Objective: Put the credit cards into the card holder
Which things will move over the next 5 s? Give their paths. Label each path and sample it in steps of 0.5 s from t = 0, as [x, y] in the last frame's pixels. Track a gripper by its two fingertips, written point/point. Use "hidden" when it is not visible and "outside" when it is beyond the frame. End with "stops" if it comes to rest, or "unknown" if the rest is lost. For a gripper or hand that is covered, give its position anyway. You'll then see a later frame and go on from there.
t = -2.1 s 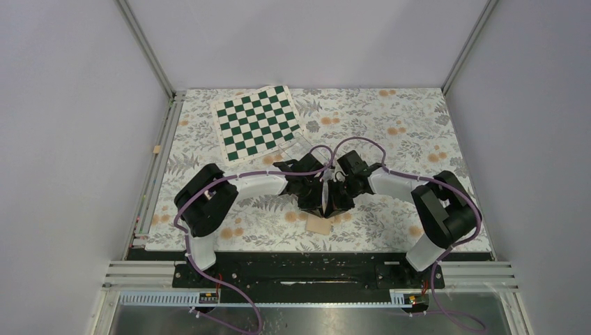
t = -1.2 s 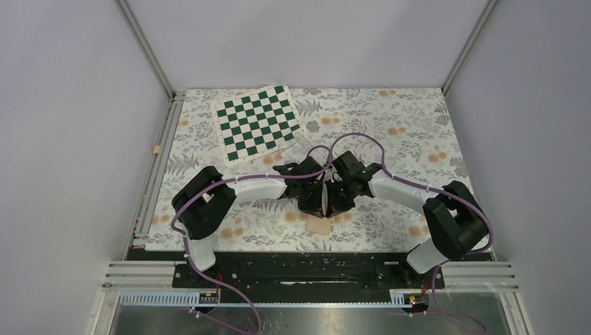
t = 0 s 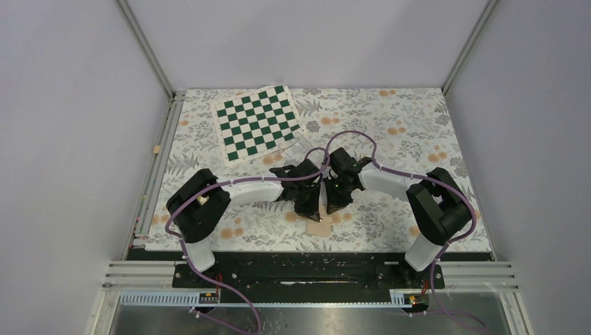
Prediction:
robot's left gripper: [319, 220]/[319, 220] [321, 220]/[321, 220] [324, 220]/[325, 220] [323, 222]/[323, 221] [322, 222]/[322, 222] [321, 223]/[322, 223] [322, 223]/[322, 223] [322, 222]/[323, 222] [322, 223]/[323, 223] [322, 222]/[325, 222] [293, 187]/[309, 179]
robot's right gripper: [328, 212]/[328, 212] [327, 212]/[327, 212] [327, 213]/[327, 213] [326, 213]/[326, 213] [326, 213]/[326, 213] [326, 216]/[326, 216] [327, 220]/[327, 220] [327, 219]/[327, 219] [328, 220]/[328, 220] [329, 219]/[329, 219] [329, 196]/[349, 197]

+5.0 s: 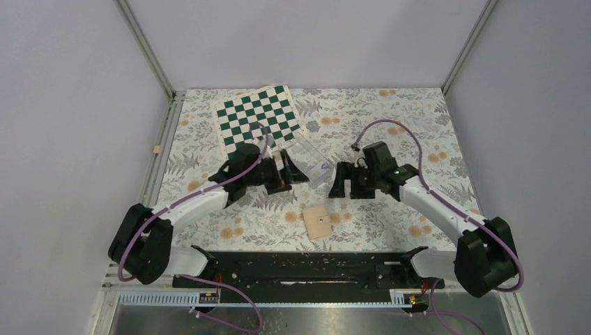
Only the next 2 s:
robot's left gripper: [292, 186]/[308, 178] [211, 160]/[233, 149] [188, 167]/[213, 160] [192, 167]/[218, 163] [200, 158]/[226, 155]
robot's right gripper: [330, 195]/[350, 196] [371, 178]/[396, 182] [383, 169]/[409, 170] [388, 161]/[413, 164] [388, 159]/[414, 163]

